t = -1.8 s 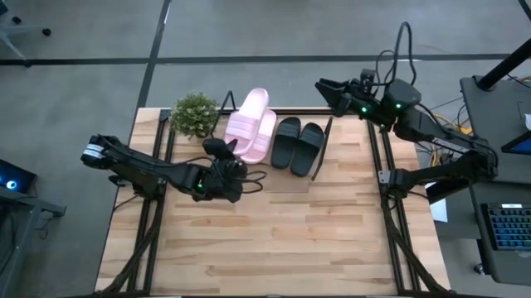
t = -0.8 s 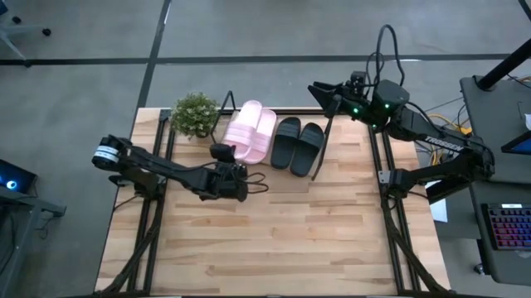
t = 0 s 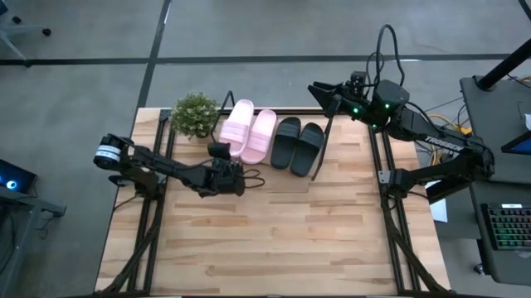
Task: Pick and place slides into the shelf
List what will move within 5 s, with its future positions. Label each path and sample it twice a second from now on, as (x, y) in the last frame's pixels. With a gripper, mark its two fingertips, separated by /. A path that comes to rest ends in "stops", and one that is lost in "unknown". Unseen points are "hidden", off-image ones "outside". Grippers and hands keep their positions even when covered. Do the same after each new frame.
robot's left gripper: (230, 144)/(230, 145) (228, 143)/(228, 144) (230, 148)/(230, 149) (231, 145)/(231, 146) (235, 144)/(235, 144) (237, 146)/(237, 148) (241, 143)/(242, 152) (243, 145)/(243, 155) (242, 152)/(241, 163) (241, 152)/(240, 164) (245, 155)/(245, 168)
robot's right gripper: (309, 86)/(313, 83) (309, 86)/(313, 83) (309, 86)/(313, 83) (307, 88)/(312, 85) (306, 91)/(311, 87) (307, 90)/(311, 86) (307, 90)/(311, 86) (307, 89)/(311, 86) (306, 90)/(311, 87) (306, 90)/(311, 87) (301, 106)/(303, 99)

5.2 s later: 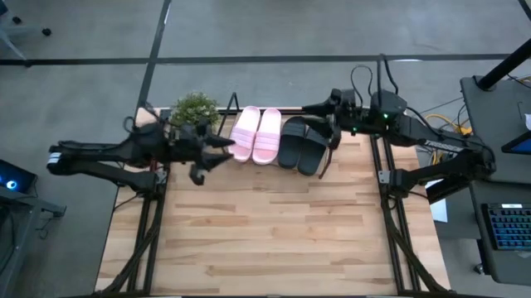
robot's left gripper: (234, 142)/(233, 152) (203, 132)/(203, 132) (184, 136)/(184, 136) (185, 135)/(185, 135) (191, 156)/(191, 156) (207, 169)/(207, 169) (210, 172)/(210, 172) stops
robot's right gripper: (301, 117)/(302, 108) (317, 142)/(317, 142) (344, 147)/(344, 147) (348, 156)/(348, 156) (335, 160)/(335, 160) (330, 167)/(330, 167) (327, 173)/(327, 173) (334, 166)/(334, 166) (335, 178)/(335, 178) stops

